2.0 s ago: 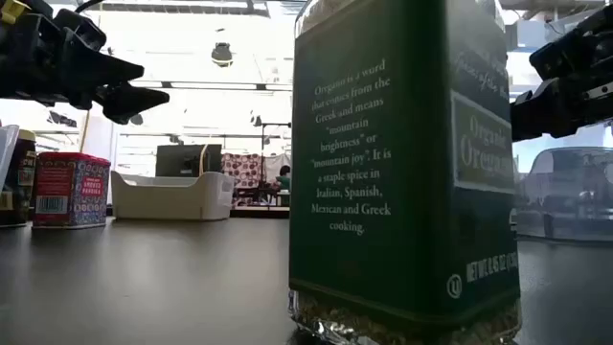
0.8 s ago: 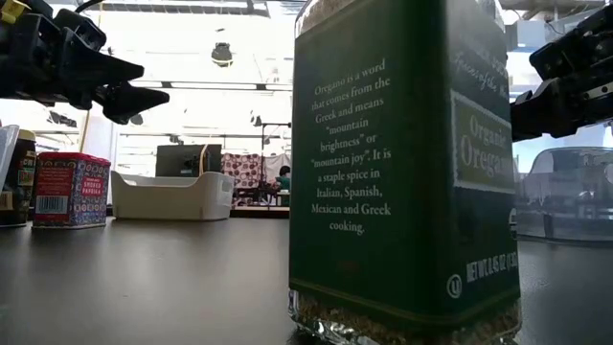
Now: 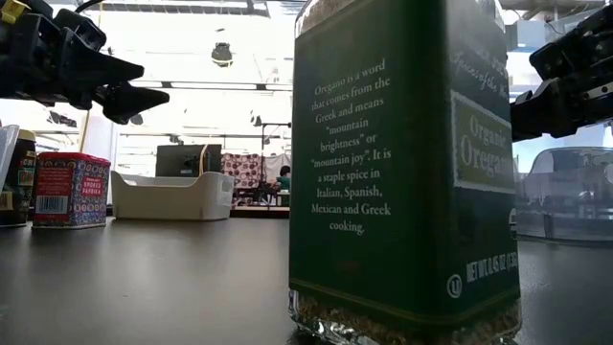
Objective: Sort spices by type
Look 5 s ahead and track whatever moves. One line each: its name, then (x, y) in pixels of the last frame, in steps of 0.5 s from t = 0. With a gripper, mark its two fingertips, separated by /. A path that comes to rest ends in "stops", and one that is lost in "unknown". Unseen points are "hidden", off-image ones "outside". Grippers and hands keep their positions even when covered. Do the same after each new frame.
robot's left gripper: (166, 113)/(144, 96) (166, 113)/(144, 96) (166, 113)/(144, 96) (167, 113)/(144, 96) (166, 113)/(144, 95) (170, 89)/(153, 61) (180, 65)/(167, 40) (187, 44)/(178, 15) (189, 78)/(187, 53) (169, 107)/(179, 84) (145, 115)/(157, 99)

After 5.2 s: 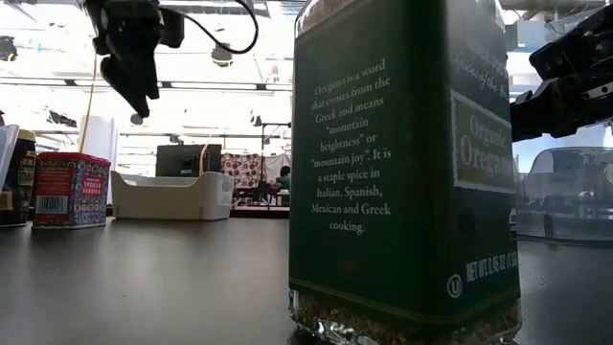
dark spice jar with yellow lid: (12, 178) (12, 178) (12, 178) (12, 178) (12, 178) (12, 178) (13, 178) (17, 176) (33, 166) (92, 157) (152, 147)
robot's left gripper: (150, 114)/(152, 101) (76, 115)/(33, 99) (48, 123)/outside (40, 144)/outside (41, 144)/outside (34, 151)/outside (34, 158)/outside (27, 157)/outside (28, 133)/(0, 126) (91, 81)/(82, 74) (164, 115)/(158, 112)

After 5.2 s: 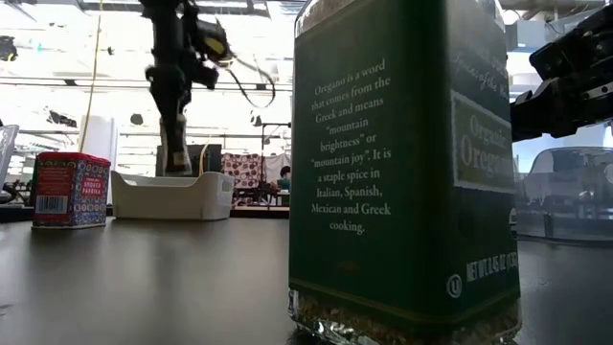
dark spice jar with yellow lid: (175, 144) (173, 157) (170, 169) (168, 182) (168, 184) stops
robot's left gripper: (173, 138)/(169, 136) (168, 161)/(167, 159) (166, 168)/(166, 167) (166, 168)/(165, 167) (168, 168)/(167, 167) (169, 168)/(169, 168) (169, 166)/(169, 166) (168, 156)/(169, 156) (167, 132)/(170, 130) (176, 119)/(177, 116) (177, 117)/(176, 118)

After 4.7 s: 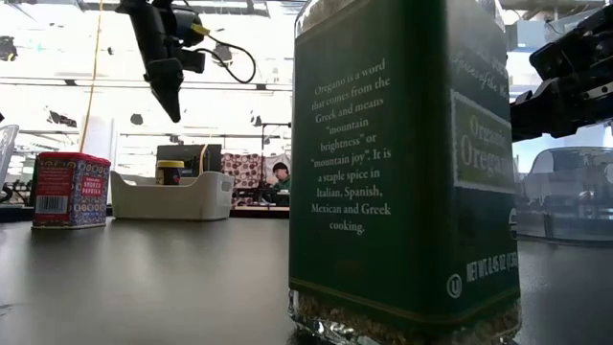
robot's left gripper: (177, 118)/(177, 117) (178, 117)/(178, 118) (208, 92)/(212, 83) (240, 82)/(237, 63) (212, 85)/(203, 61) (201, 76)/(190, 49) (201, 77)/(190, 50) (197, 84)/(187, 57) (196, 86)/(186, 58) (190, 96)/(180, 69) (190, 96)/(179, 70)
robot's right gripper: (476, 138)/(473, 139) (476, 138)/(473, 139) (473, 137)/(471, 138) (469, 127)/(467, 129) (448, 85)/(448, 87) (439, 86)/(441, 87) (461, 102)/(462, 102) (470, 126)/(477, 122) (479, 134)/(472, 125) (482, 151)/(470, 144) (470, 159)/(450, 152)

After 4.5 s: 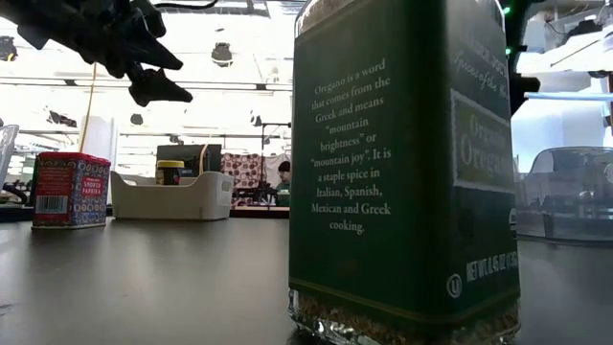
robot's right gripper: (482, 151)/(470, 144) (470, 159)/(450, 152) (478, 166)/(451, 164) (471, 173)/(445, 171) (474, 175)/(447, 173) (478, 187)/(449, 185) (479, 190)/(455, 188) (480, 197)/(461, 196) (489, 154)/(475, 154) (474, 100)/(466, 103) (534, 118)/(514, 123)

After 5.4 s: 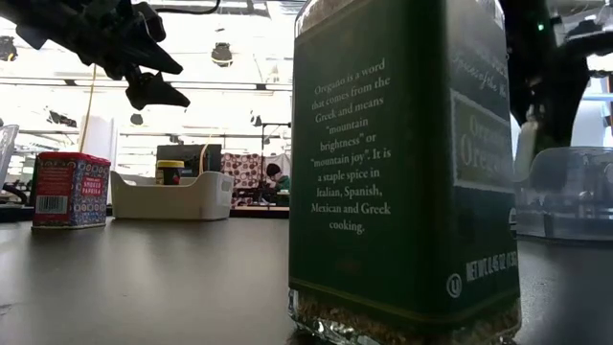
glass spice jar with metal lid: (540, 149) (540, 182) (538, 191) (537, 191) stops
robot's right gripper: (555, 158)/(532, 160) (551, 184)/(528, 185) (545, 192)/(523, 192) (538, 193)/(515, 191) (538, 194)/(514, 191) (540, 194)/(515, 191) (542, 194)/(514, 191) (534, 161)/(505, 163) (476, 131)/(466, 134) (408, 89)/(422, 103) (410, 85)/(430, 101)

